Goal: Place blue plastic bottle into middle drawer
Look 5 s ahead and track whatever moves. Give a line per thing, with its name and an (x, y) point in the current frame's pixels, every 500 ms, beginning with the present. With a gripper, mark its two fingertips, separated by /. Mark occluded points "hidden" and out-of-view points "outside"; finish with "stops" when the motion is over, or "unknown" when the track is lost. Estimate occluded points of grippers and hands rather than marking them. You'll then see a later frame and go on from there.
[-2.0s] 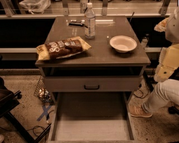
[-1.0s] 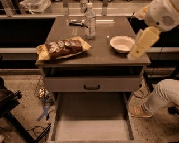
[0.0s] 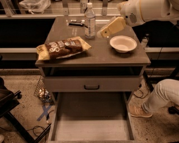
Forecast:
clear plastic bottle with white cap: (90, 22) (90, 22) (90, 22) (90, 22) (90, 22) (90, 22) (90, 22) (89, 21) (88, 21) (89, 19) (92, 13)
white robot gripper with yellow fingers: (98, 36)/(98, 33) (97, 36)/(96, 33) (93, 33)/(94, 30) (93, 30)/(93, 27) (89, 26)/(91, 23) (86, 21)/(88, 18) (83, 15)/(85, 13) (82, 15)/(85, 11) (81, 14)/(85, 9) (82, 11)/(86, 7) (85, 5)/(90, 1)

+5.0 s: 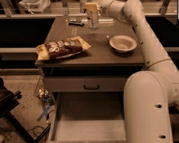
clear plastic bottle with white cap: (92, 13) (107, 4) (130, 1) (133, 4) (134, 25) (133, 54) (132, 65) (125, 70) (114, 80) (107, 89) (107, 96)
white robot gripper with yellow fingers: (85, 5)/(90, 1) outside outside outside outside (125, 57)/(137, 48) (124, 58)/(137, 49) (118, 64)/(129, 56) (109, 77)/(118, 67) (104, 88)/(111, 77) (105, 96)/(111, 84)

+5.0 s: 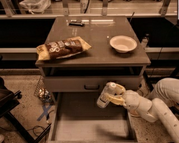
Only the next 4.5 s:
clear plastic bottle with white cap: (107, 96) (96, 105) (89, 110) (86, 113) (83, 117) (81, 120) (80, 121) (80, 122) (81, 122) (81, 123)
white robot gripper with yellow fingers: (105, 96)/(111, 84) (92, 106)/(97, 93) (86, 113)/(89, 100) (82, 117)/(84, 104) (79, 119)/(81, 107) (76, 121)/(79, 109) (75, 122)/(78, 111) (75, 124)/(78, 110) (77, 128)/(79, 108) (79, 132)/(81, 107)

